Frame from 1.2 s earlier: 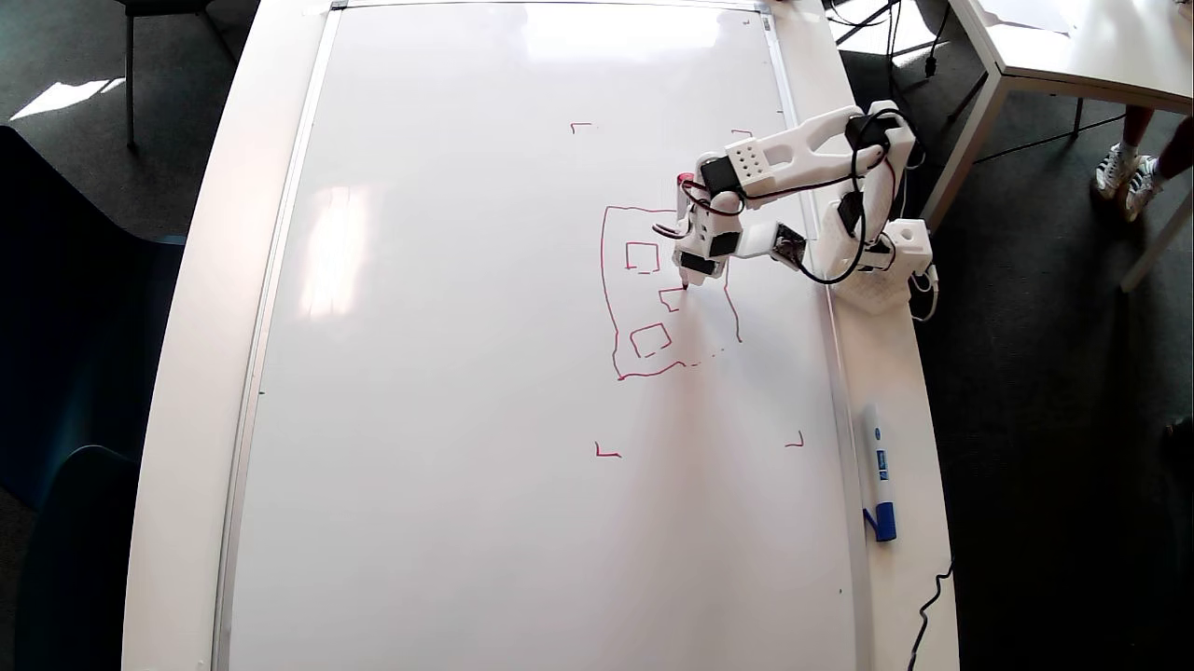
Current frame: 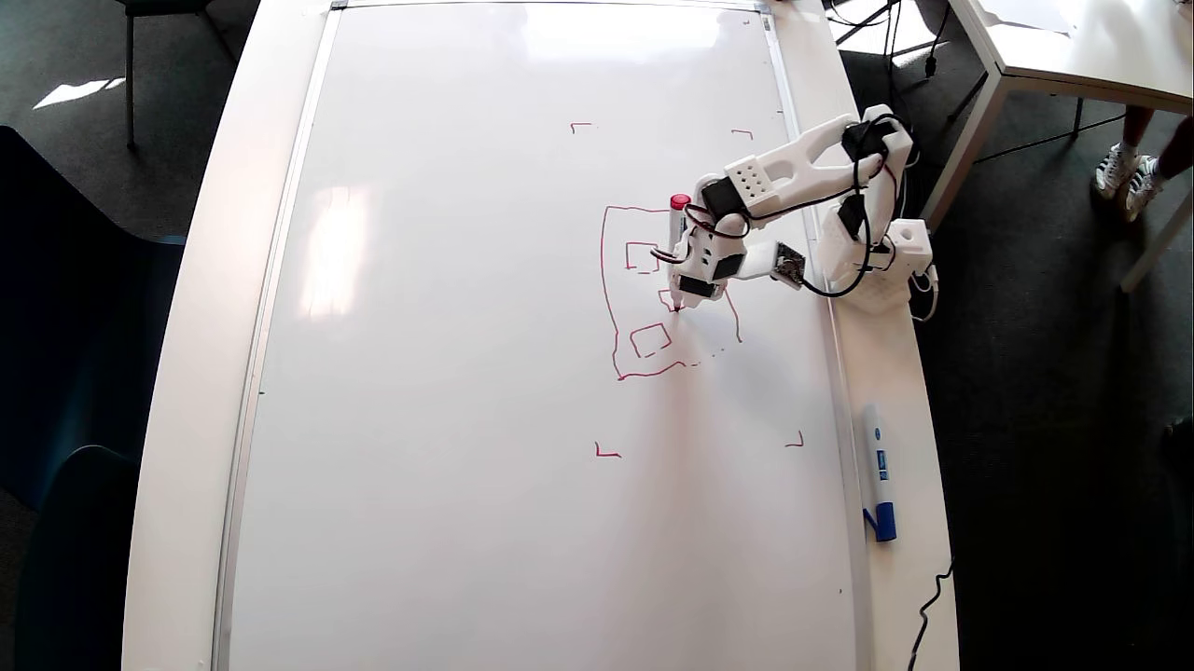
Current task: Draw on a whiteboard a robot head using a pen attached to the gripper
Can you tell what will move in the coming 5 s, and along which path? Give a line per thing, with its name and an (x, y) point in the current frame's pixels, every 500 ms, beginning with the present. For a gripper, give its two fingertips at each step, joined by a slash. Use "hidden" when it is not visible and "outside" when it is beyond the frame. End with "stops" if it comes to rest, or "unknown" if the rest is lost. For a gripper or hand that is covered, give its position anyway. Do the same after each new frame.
red marker pen: (677, 250) (668, 227) (627, 233) (614, 233) (613, 239) (594, 239) (574, 238) (571, 245) (565, 249) (563, 227) (570, 230)
gripper: (690, 305)/(690, 305) (680, 285)/(680, 285) (639, 290)/(639, 290) (623, 290)/(623, 290) (626, 296)/(626, 296) (606, 297)/(606, 297) (583, 297)/(582, 296) (584, 309)/(584, 309) (569, 305)/(569, 305) (572, 285)/(572, 285) (584, 286)/(583, 286)

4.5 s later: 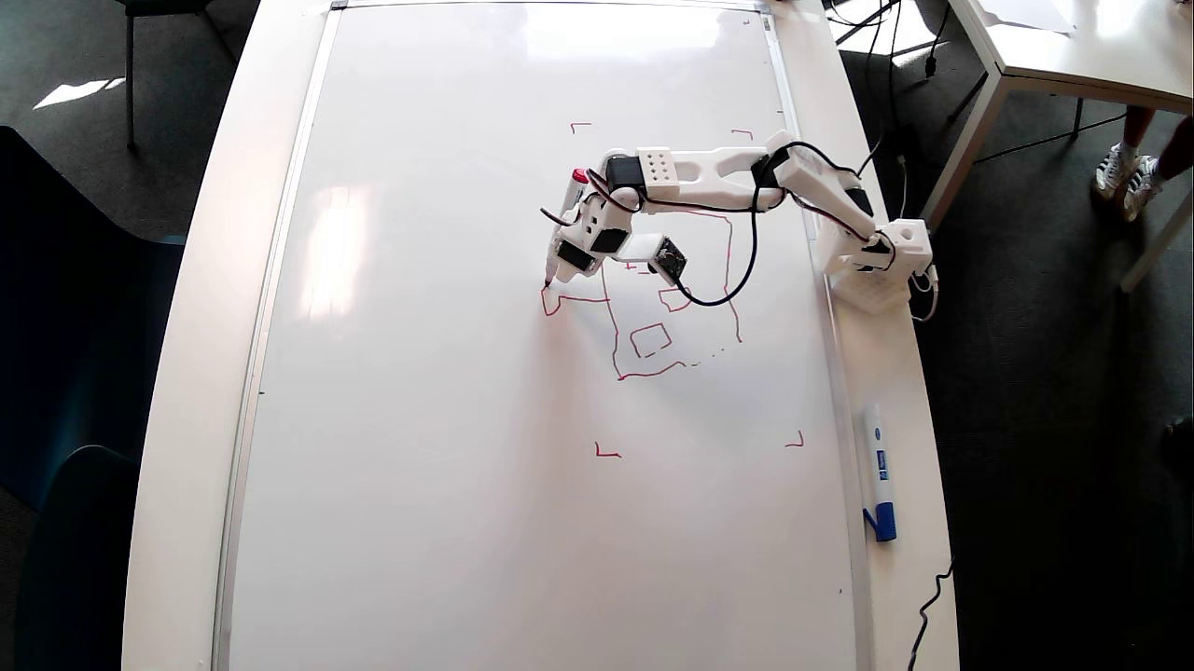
red marker pen: (563, 227) (570, 230) (576, 233) (588, 200) (637, 108) (729, 64) (790, 58) (830, 56) (884, 69) (913, 80) (914, 80)
gripper: (572, 285)/(572, 285) (584, 286)/(583, 286) (587, 301)/(587, 300) (574, 264)/(574, 264) (600, 145)/(600, 145) (697, 83)/(697, 83) (742, 69)/(742, 69) (840, 22)/(840, 22) (946, 63)/(946, 63) (968, 72)/(968, 72) (968, 73)/(968, 72)

